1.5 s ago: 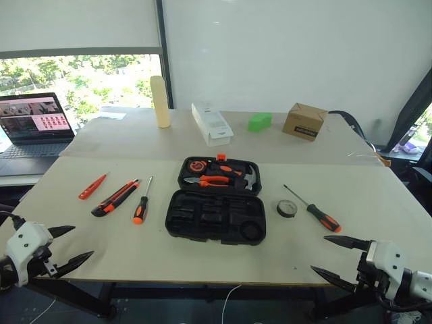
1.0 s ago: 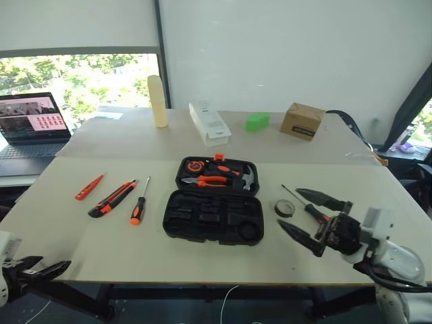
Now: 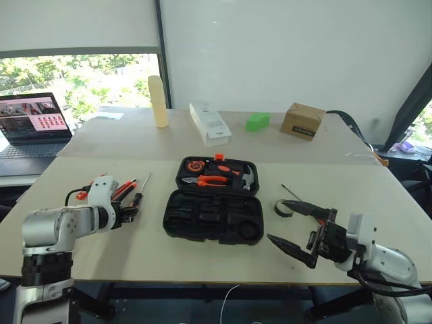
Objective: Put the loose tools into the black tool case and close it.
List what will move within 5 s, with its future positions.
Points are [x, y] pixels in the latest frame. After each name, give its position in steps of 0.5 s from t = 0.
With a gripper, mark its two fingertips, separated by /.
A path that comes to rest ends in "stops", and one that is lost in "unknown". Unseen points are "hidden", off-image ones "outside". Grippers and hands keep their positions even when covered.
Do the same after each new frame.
orange and black flat screwdriver: [138, 199] [164, 198] [191, 197] [212, 195] [213, 197] [212, 197] [212, 197] [213, 197] [211, 199] [207, 200] [207, 199]
orange and black Phillips screwdriver: [314, 211] [315, 211] [316, 211] [317, 211] [317, 211] [316, 211] [317, 211] [318, 212] [315, 211] [309, 209] [308, 196]
left gripper: [134, 210]/[139, 211] [158, 204]/[160, 207] [182, 197]/[181, 203] [202, 191]/[198, 198] [202, 192]/[197, 200] [206, 193]/[203, 199] [209, 193]/[206, 197] [213, 194]/[209, 198] [190, 198]/[188, 210] [146, 204]/[149, 229] [149, 203]/[152, 230]
right gripper: [281, 201]/[267, 234] [288, 204]/[271, 236] [296, 207]/[276, 238] [302, 209]/[279, 239] [299, 209]/[277, 239] [297, 207]/[275, 237] [295, 208]/[273, 237] [296, 207]/[273, 237] [327, 219]/[302, 242] [379, 239]/[348, 254] [350, 205]/[330, 218]

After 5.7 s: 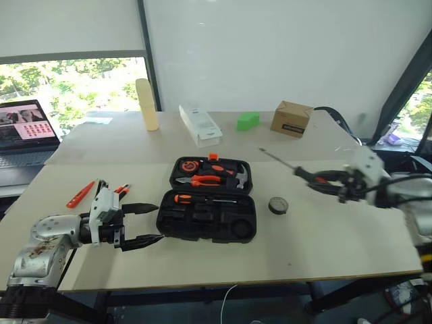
orange and black Phillips screwdriver: [300, 171] [228, 195] [223, 205] [222, 207] stops
red voltage tester pen: [81, 194] [85, 191] [86, 191] [84, 192] [82, 193] [82, 193] [83, 192] [86, 191] [89, 188] [105, 175] [121, 163]
left gripper: [159, 207]/[165, 236] [155, 209]/[163, 237] [154, 211]/[162, 237] [153, 210]/[162, 236] [153, 210]/[161, 236] [142, 212]/[153, 237] [90, 222]/[111, 238] [44, 220]/[65, 224] [92, 178]/[94, 183] [104, 171]/[107, 176] [116, 164]/[121, 169]
right gripper: [313, 174]/[307, 184] [242, 193]/[241, 203] [237, 200]/[237, 211] [233, 197]/[232, 209] [224, 198]/[224, 208] [217, 200]/[216, 206] [234, 197]/[229, 212] [264, 195]/[253, 225] [254, 182]/[241, 214] [263, 188]/[250, 220] [272, 194]/[259, 225]

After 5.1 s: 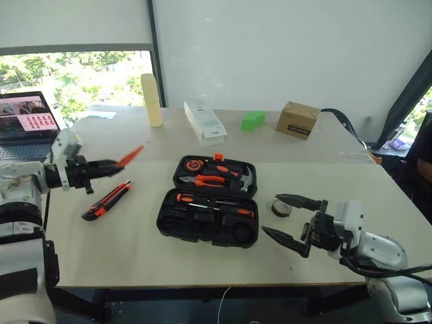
red voltage tester pen: [126, 159] [185, 200] [196, 209] [194, 208] [193, 209] [193, 210] stops
left gripper: [119, 162]/[124, 167] [174, 197]/[175, 205] [186, 206]/[185, 213] [187, 204]/[185, 213] [190, 202]/[189, 210] [195, 201]/[193, 207] [195, 201]/[194, 206] [195, 203]/[193, 207] [194, 204]/[193, 209] [193, 206]/[191, 210] [190, 207]/[188, 212]
right gripper: [275, 196]/[261, 227] [275, 204]/[261, 236] [275, 206]/[261, 237] [275, 206]/[260, 237] [274, 205]/[259, 236] [274, 205]/[259, 235] [272, 206]/[257, 236] [269, 207]/[255, 237] stops

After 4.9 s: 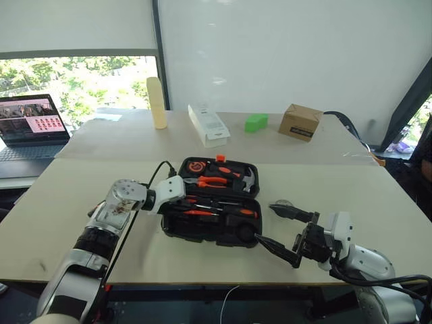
orange and black utility knife: [112, 200] [112, 201] [112, 201] [115, 200] [114, 200] [112, 201] [114, 200] [113, 201] [130, 200] [180, 206] [203, 224]
left gripper: [191, 207]/[189, 212] [192, 211]/[190, 215] [193, 215]/[191, 219] [195, 209]/[193, 213] [195, 209]/[192, 213] [144, 213]/[152, 222] [70, 206]/[95, 220] [85, 193]/[106, 201] [131, 194]/[139, 203] [179, 201]/[181, 217] [199, 219]/[202, 237]
right gripper: [269, 206]/[254, 234] [269, 205]/[255, 233] [269, 205]/[255, 233] [269, 206]/[254, 234] [269, 207]/[254, 235] [270, 208]/[257, 237] [271, 206]/[259, 236] [266, 200]/[253, 230] [269, 203]/[255, 233] [275, 208]/[261, 238] [275, 211]/[261, 240]

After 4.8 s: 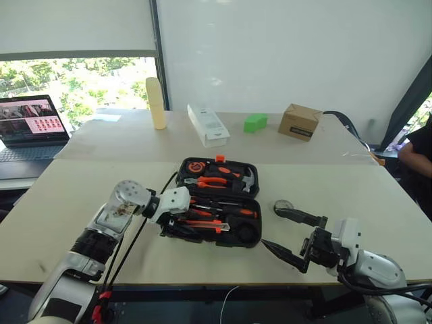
orange and black utility knife: [201, 225] [205, 224] [206, 229] [203, 230] [204, 230] [203, 232] stops
black tape roll: [283, 209] [288, 210] [287, 210] [284, 209] [284, 209] [283, 210] [282, 210] [284, 210] [288, 209] [282, 214] [266, 222]
left gripper: [197, 219]/[201, 238] [203, 217]/[204, 236] [206, 217]/[204, 228] [200, 212]/[198, 220] [201, 219]/[199, 223] [202, 220]/[200, 224] [185, 217]/[184, 228] [158, 209]/[160, 233] [155, 210]/[160, 239] [156, 213]/[160, 244] [160, 218]/[163, 250]
right gripper: [275, 211]/[261, 240] [275, 211]/[260, 240] [274, 211]/[258, 239] [273, 211]/[257, 238] [273, 211]/[257, 238] [275, 211]/[259, 238] [307, 227]/[288, 252] [336, 242]/[318, 262] [299, 219]/[291, 232] [278, 216]/[274, 222] [263, 224]/[259, 232]

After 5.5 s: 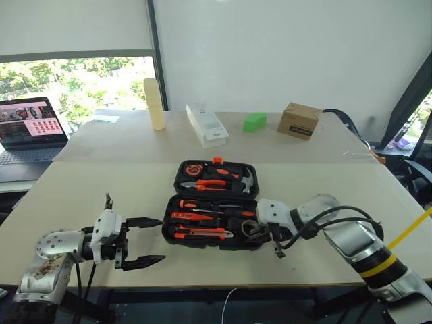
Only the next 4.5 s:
red voltage tester pen: [194, 217] [193, 217] [193, 217] [192, 217] [192, 217] [193, 217] [193, 217] [192, 217] [195, 222] [197, 227]
orange and black utility knife: [202, 234] [201, 234] [201, 234] [200, 234] [200, 234] [201, 233] [201, 233] [200, 234] [203, 239] [207, 244]
black tape roll: [250, 229] [248, 230] [245, 229] [244, 229] [246, 231] [249, 231] [249, 232] [248, 234] [252, 237] [257, 240]
left gripper: [164, 223]/[166, 257] [162, 221]/[164, 254] [160, 219]/[162, 251] [159, 223]/[161, 254] [159, 223]/[161, 254] [158, 220]/[161, 249] [150, 207]/[157, 228] [147, 196]/[156, 204] [156, 209]/[161, 216] [166, 223]/[167, 229]
right gripper: [248, 232]/[245, 241] [244, 234]/[242, 245] [238, 234]/[235, 251] [236, 227]/[233, 244] [240, 230]/[237, 245] [249, 233]/[249, 238] [262, 224]/[260, 232] [271, 213]/[270, 217] [269, 215]/[269, 219] [267, 217]/[267, 221]

